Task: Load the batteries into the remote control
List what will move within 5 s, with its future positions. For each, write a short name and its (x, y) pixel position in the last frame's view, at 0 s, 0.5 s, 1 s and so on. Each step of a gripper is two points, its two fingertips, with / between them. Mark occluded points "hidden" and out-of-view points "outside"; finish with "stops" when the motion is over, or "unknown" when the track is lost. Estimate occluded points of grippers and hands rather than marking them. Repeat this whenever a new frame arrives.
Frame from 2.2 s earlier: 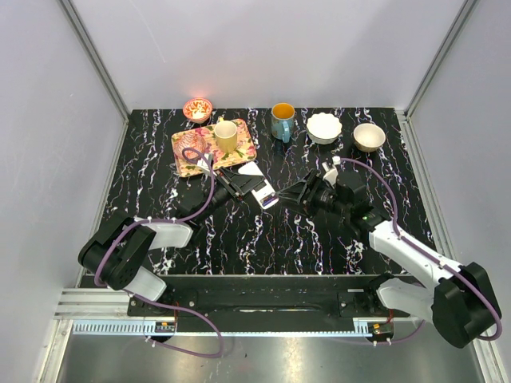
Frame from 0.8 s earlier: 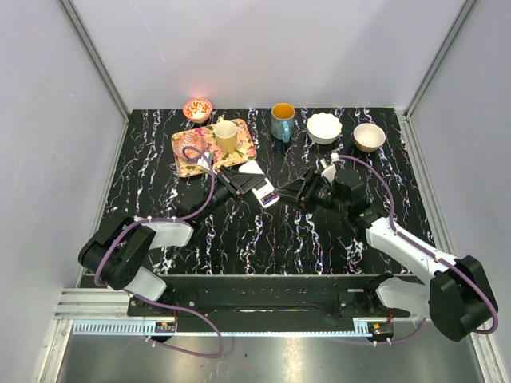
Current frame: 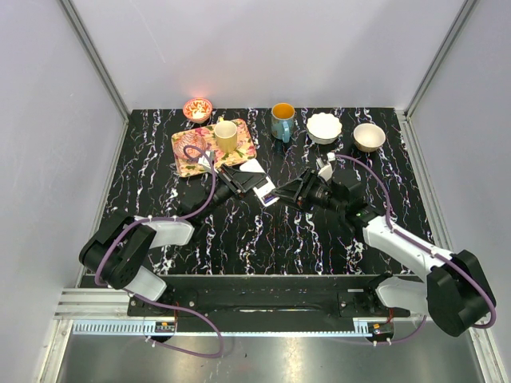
white remote control: (259, 183) (259, 182) (258, 180) (259, 184) (256, 190) (248, 203) (245, 216) (244, 217) stops
purple battery: (269, 197) (269, 196) (268, 195) (269, 198) (264, 205) (256, 220) (252, 234) (251, 235) stops
left gripper: (266, 174)/(258, 183) (266, 173)/(258, 182) (264, 172)/(257, 180) (265, 176)/(258, 184) (262, 182)/(255, 190) (257, 196)/(250, 203) (254, 209)/(247, 217) (253, 210)/(246, 218) stops
right gripper: (271, 191)/(275, 195) (270, 191)/(274, 195) (267, 191)/(271, 194) (273, 188)/(278, 192) (288, 193)/(293, 198) (300, 202)/(306, 206) (294, 206)/(305, 205) (289, 207)/(307, 207) stops

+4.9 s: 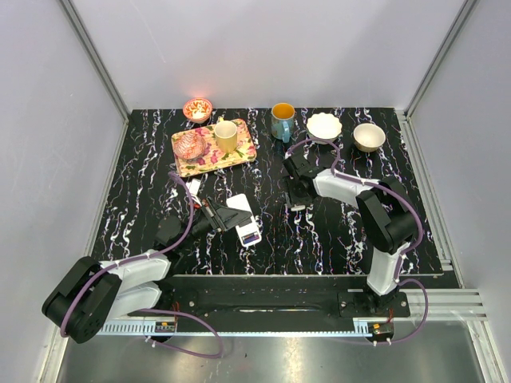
white remote control: (244, 220) (244, 220) (244, 219) (246, 216) (257, 205) (266, 204) (269, 206) stops
purple battery: (250, 238) (250, 238) (250, 237) (253, 234) (264, 219) (273, 218) (276, 219) hidden hidden hidden hidden
white battery cover: (298, 206) (297, 206) (298, 207) (300, 215) hidden (291, 222) (279, 220) stops
left gripper: (252, 213)/(245, 220) (252, 213)/(245, 220) (252, 212)/(245, 219) (254, 209)/(247, 217) (263, 197)/(255, 205) (271, 196)/(262, 204) (272, 198)/(264, 206) (272, 199)/(264, 207) stops
right gripper: (288, 208)/(307, 206) (287, 208)/(306, 206) (289, 209)/(307, 207) (293, 216)/(308, 214) (290, 211)/(302, 208) (286, 225)/(298, 221) (274, 223)/(286, 218) (272, 224)/(284, 219) (272, 226)/(284, 220) stops

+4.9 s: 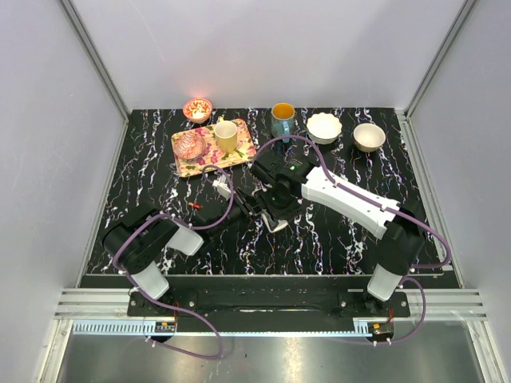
left gripper: (272, 202)/(264, 211) (273, 203)/(266, 212) (274, 204)/(267, 213) (275, 204)/(267, 213) (275, 204)/(268, 212) (277, 203)/(269, 212) (278, 204)/(270, 212) (279, 206)/(271, 214) (282, 202)/(273, 210) (283, 199)/(274, 207) (283, 196)/(275, 204)
right gripper: (272, 228)/(284, 221) (272, 229)/(285, 222) (273, 230)/(286, 222) (275, 230)/(287, 222) (275, 229)/(287, 222) (277, 228)/(289, 221) (276, 225)/(288, 218) (272, 215)/(285, 211) (279, 214)/(291, 218) (273, 214)/(283, 217) (271, 216)/(280, 219)

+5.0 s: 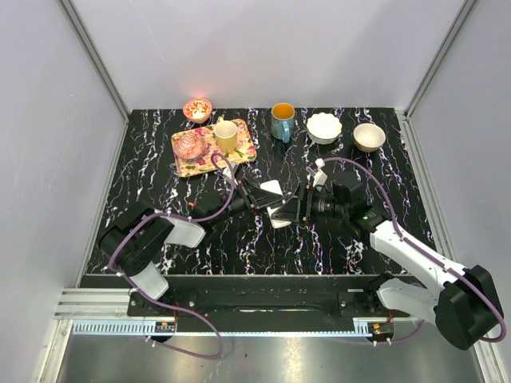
white remote control: (275, 204) (274, 201) (274, 200) (273, 199) (276, 202) (277, 201) (277, 202) (284, 222) (281, 222) (276, 207) (279, 202)
white battery cover: (280, 219) (280, 217) (279, 216) (278, 215) (280, 219) (280, 218) (281, 219) (284, 240) (281, 240) (279, 224) (282, 219)
left gripper: (283, 196)/(275, 204) (282, 193)/(274, 201) (282, 192)/(274, 200) (282, 192)/(274, 199) (284, 195)/(276, 202) (286, 194)/(278, 201) (286, 195)/(278, 202) (294, 216)/(286, 222) (292, 216)/(284, 222) (285, 201)/(277, 207) (289, 196)/(280, 203)
right gripper: (271, 216)/(279, 219) (271, 219)/(279, 223) (272, 219)/(279, 223) (272, 219)/(279, 223) (273, 221)/(280, 226) (275, 220)/(281, 225) (275, 216)/(282, 221) (280, 202)/(286, 207) (284, 202)/(291, 207) (284, 207)/(289, 213) (277, 207)/(281, 212)

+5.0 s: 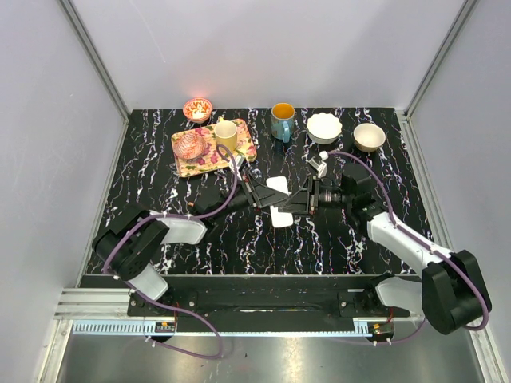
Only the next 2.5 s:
white remote control: (279, 202) (303, 193) (321, 186) (327, 181) stops
left gripper: (289, 195)/(280, 203) (261, 180)/(251, 183) (240, 177)/(230, 178) (230, 199)/(224, 207) (227, 208)/(222, 216) (227, 211)/(220, 219)
right gripper: (277, 207)/(280, 212) (300, 196)/(307, 198) (315, 186)/(326, 185) (312, 178)/(326, 176) (307, 178)/(326, 175) (313, 180)/(331, 180)

